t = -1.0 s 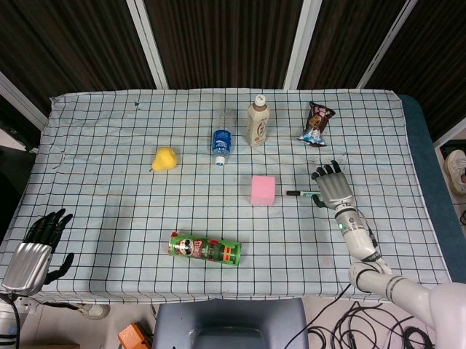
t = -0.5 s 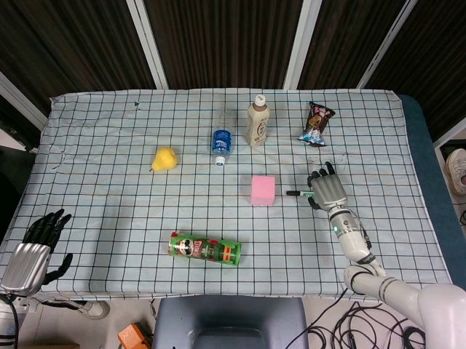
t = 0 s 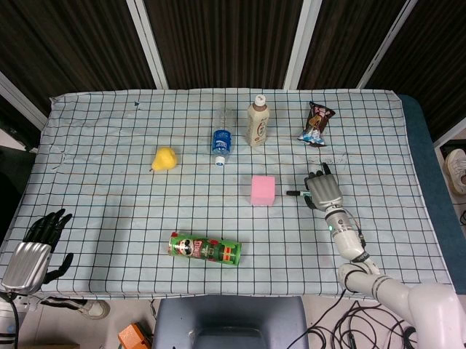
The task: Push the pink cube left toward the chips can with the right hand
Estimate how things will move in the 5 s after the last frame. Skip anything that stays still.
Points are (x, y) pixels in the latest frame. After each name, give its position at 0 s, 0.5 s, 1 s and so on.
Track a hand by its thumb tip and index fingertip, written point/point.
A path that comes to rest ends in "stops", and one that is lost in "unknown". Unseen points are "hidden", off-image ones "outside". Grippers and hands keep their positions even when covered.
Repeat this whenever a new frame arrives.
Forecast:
pink cube: (263, 190) (263, 190) (263, 190) (262, 191) (257, 192) (247, 195) (222, 198) (196, 206) (183, 210) stops
marker pen with black cap: (307, 194) (307, 194) (305, 194) (295, 193) (289, 193) (279, 195) (254, 197) (235, 203) (238, 201) (289, 205) (306, 208)
left robot hand: (71, 254)/(71, 214) (70, 254)/(70, 215) (68, 254)/(68, 215) (66, 254)/(66, 215) (65, 254)/(64, 215) (64, 254)/(62, 214) (61, 254)/(58, 214) (55, 255)/(51, 215) (49, 258)/(42, 217) (51, 258)/(45, 217) (53, 258)/(49, 217)
right robot hand: (307, 196)/(307, 182) (308, 196)/(308, 183) (305, 196)/(306, 184) (296, 196)/(295, 183) (289, 197)/(287, 185) (279, 198)/(275, 187) (253, 200)/(249, 189) (235, 205)/(230, 195) (238, 204)/(233, 194) (291, 208)/(287, 197) (313, 215)/(302, 191)

